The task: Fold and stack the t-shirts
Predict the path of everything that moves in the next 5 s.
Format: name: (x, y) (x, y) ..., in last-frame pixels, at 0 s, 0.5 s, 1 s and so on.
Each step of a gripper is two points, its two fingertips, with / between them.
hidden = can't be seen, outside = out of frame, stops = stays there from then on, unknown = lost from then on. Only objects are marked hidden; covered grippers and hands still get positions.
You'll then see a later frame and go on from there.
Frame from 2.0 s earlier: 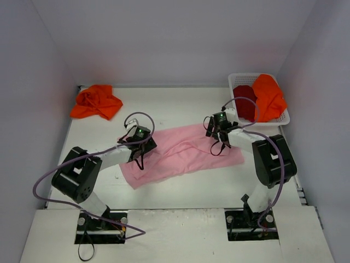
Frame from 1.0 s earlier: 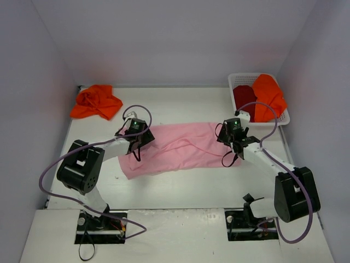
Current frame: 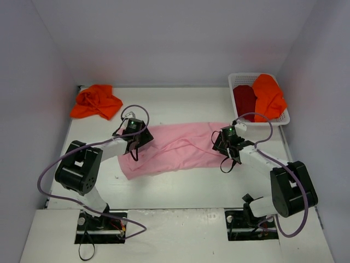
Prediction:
pink t-shirt: (176, 148) (176, 149) (175, 149) (174, 150) (173, 151) (172, 152) (172, 152) (173, 151) (175, 147) (178, 142) (177, 141)
left gripper: (132, 129)/(151, 139) (131, 129)/(151, 139) (130, 129)/(150, 139) (127, 129)/(148, 140) (125, 129)/(146, 140) (127, 127)/(145, 140) (135, 146)/(151, 161) (137, 146)/(153, 163) (140, 139)/(155, 155) (136, 132)/(152, 147) (129, 131)/(145, 147)
right gripper: (214, 148)/(233, 141) (214, 151)/(231, 144) (218, 153)/(224, 149) (221, 149)/(225, 147) (213, 147)/(229, 140) (204, 152)/(223, 143) (204, 152)/(222, 143) (202, 145)/(220, 137) (199, 137)/(219, 130) (200, 137)/(220, 131) (203, 134)/(223, 127)

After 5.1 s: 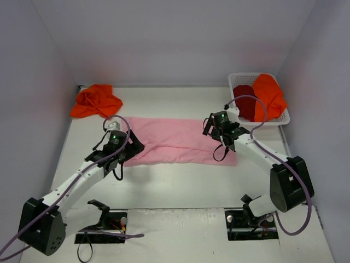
left gripper: (127, 130)/(144, 147) (126, 142)/(141, 160) (127, 145)/(141, 161) (127, 146)/(140, 162) (126, 148)/(137, 163) (127, 152)/(136, 162) (129, 156)/(135, 162) stops
right gripper: (204, 134)/(224, 126) (207, 142)/(225, 134) (209, 143)/(227, 135) (211, 143)/(228, 135) (213, 143)/(230, 135) (213, 144)/(230, 136) (215, 145)/(231, 138) (218, 150)/(233, 142) (219, 154)/(232, 146) (218, 156)/(228, 150) (215, 159)/(223, 154)

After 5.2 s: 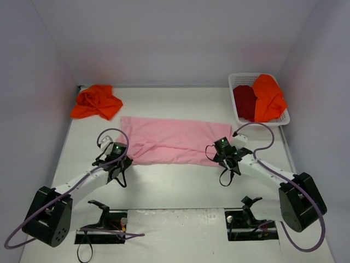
pink t-shirt: (173, 142) (173, 142) (171, 142) (171, 142) (170, 140) (170, 138) (170, 136) (171, 135) (173, 134) stops
left gripper: (130, 158)/(133, 161) (129, 157)/(132, 160) (128, 156)/(130, 159) (127, 156)/(129, 159) (125, 151)/(127, 154) (123, 144)/(126, 146) (123, 137)/(126, 139) (125, 129)/(127, 132) (128, 125)/(130, 127) (129, 122)/(132, 124) (129, 118)/(131, 121)
right gripper: (214, 160)/(221, 155) (213, 161)/(218, 158) (214, 164)/(217, 161) (214, 163)/(217, 161) (213, 156)/(216, 154) (212, 149)/(215, 147) (213, 143)/(216, 141) (213, 138)/(215, 136) (214, 134)/(216, 132) (214, 132)/(217, 130) (213, 130)/(216, 128)

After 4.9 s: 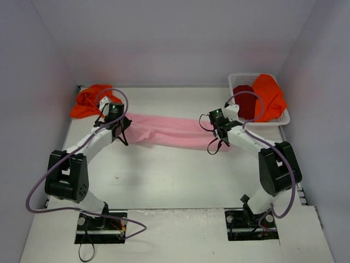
left gripper: (129, 119)/(132, 122) (128, 116)/(130, 119) (126, 113)/(129, 116) (127, 113)/(130, 116) (128, 113)/(131, 116) (130, 112)/(132, 115) (129, 111)/(133, 115) (119, 101)/(136, 110) (117, 89)/(134, 103) (123, 94)/(139, 109) (127, 104)/(143, 117)
right gripper: (213, 131)/(216, 129) (214, 128)/(217, 125) (214, 124)/(217, 122) (213, 124)/(216, 122) (212, 124)/(214, 122) (211, 124)/(214, 122) (211, 125)/(215, 122) (209, 127)/(223, 121) (211, 118)/(231, 112) (199, 124)/(220, 119) (191, 129)/(212, 124)

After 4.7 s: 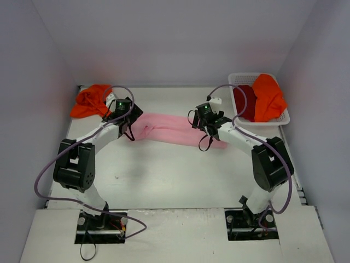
pink t-shirt: (171, 129) (171, 129) (172, 130) (172, 130) (171, 132) (168, 135) (167, 138) (170, 142) (172, 144) stops
left gripper: (126, 99)/(142, 113) (128, 106)/(144, 119) (130, 105)/(145, 117) (132, 101)/(147, 112) (134, 97)/(150, 109) (137, 94)/(153, 106) (147, 90)/(160, 103) (161, 89)/(173, 103) (163, 86)/(176, 102) (158, 82)/(172, 98) (151, 93)/(165, 111)
right gripper: (193, 127)/(214, 122) (190, 130)/(211, 125) (190, 136)/(211, 132) (190, 143)/(211, 139) (187, 152)/(207, 148) (176, 166)/(196, 161) (162, 175)/(184, 171) (153, 179)/(175, 177) (154, 177)/(176, 175) (160, 171)/(182, 169) (177, 163)/(198, 163)

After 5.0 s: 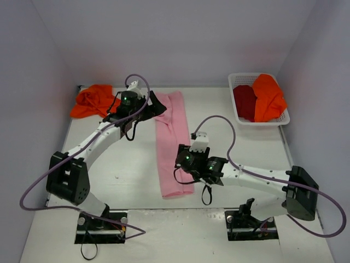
left gripper: (151, 91)/(166, 110) (145, 127)/(160, 144) (155, 147)/(167, 165) (158, 155)/(171, 173) (158, 161)/(171, 178) (159, 163)/(172, 180) (159, 169)/(171, 184) (160, 176)/(168, 187) (161, 183)/(166, 188) (163, 180)/(165, 183) (161, 172)/(163, 175)
right gripper: (176, 163)/(198, 163) (188, 164)/(209, 163) (185, 176)/(206, 175) (182, 183)/(203, 182) (179, 187)/(199, 186) (177, 188)/(195, 188) (177, 189)/(192, 189) (178, 190)/(188, 189) (179, 190)/(184, 189) (179, 185)/(182, 184) (180, 177)/(183, 176)

